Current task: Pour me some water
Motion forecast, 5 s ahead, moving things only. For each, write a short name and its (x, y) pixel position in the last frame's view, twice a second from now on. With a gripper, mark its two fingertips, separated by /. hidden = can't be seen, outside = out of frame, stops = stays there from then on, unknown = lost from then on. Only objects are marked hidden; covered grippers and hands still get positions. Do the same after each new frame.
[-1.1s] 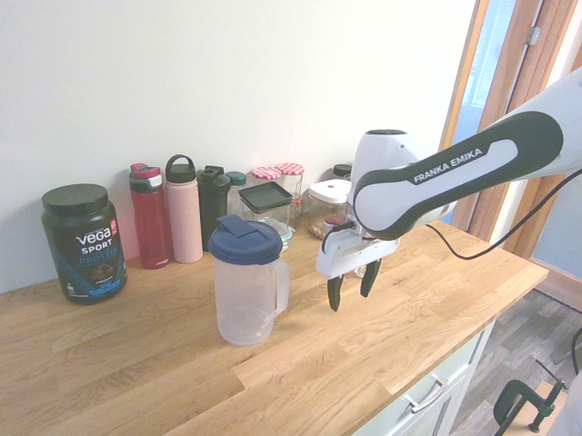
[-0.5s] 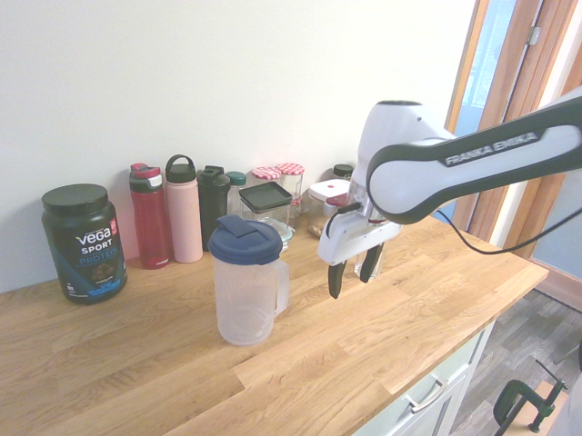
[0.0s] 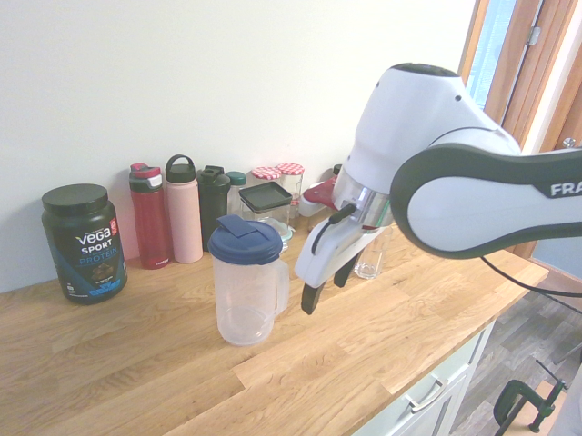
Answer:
clear pitcher with blue lid: (247, 280) (247, 280) (247, 280) (249, 280) (254, 280) (314, 263) (447, 255) (481, 232) (452, 219) (456, 219) (455, 210)
robot gripper: (307, 313)/(338, 286) (287, 307)/(317, 283) (266, 301)/(295, 280) (265, 299)/(288, 281) (275, 295)/(288, 286) (341, 274)/(348, 268) (484, 260)/(483, 255) (514, 233)/(512, 228) (481, 212)/(480, 208) (478, 206)/(476, 203) (474, 195)/(472, 192)

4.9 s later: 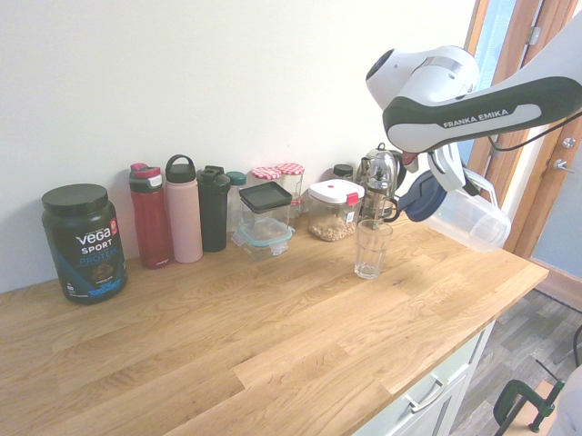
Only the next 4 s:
clear pitcher with blue lid: (457, 210) (440, 210) (431, 211) (440, 230) (425, 245) (293, 261) (258, 280) (247, 283) (243, 288)
robot gripper: (476, 194)/(474, 192) (460, 197)/(458, 193) (452, 200)/(449, 196) (472, 221)/(469, 217) (464, 242)/(462, 237) (322, 276)/(331, 270) (282, 292)/(293, 286) (269, 295)/(281, 288) (264, 298)/(276, 292)

